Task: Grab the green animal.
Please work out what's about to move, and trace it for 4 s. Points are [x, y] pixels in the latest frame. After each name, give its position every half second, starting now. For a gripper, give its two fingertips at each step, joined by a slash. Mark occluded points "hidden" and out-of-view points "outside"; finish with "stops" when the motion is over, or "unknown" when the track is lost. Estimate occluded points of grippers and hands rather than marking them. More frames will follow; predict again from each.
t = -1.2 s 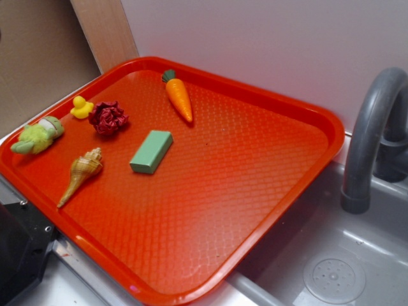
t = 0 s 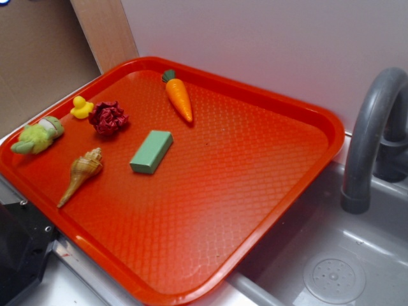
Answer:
green plush animal: [38, 136] [38, 136] [38, 136] [38, 136] [39, 138] [42, 139] [44, 140] [46, 98] [47, 56]
black robot gripper: outside outside outside [20, 111]/[66, 124] [23, 118]/[65, 131] [27, 126]/[64, 139] [31, 134]/[63, 148] [32, 92]/[65, 105] [31, 46]/[67, 59]

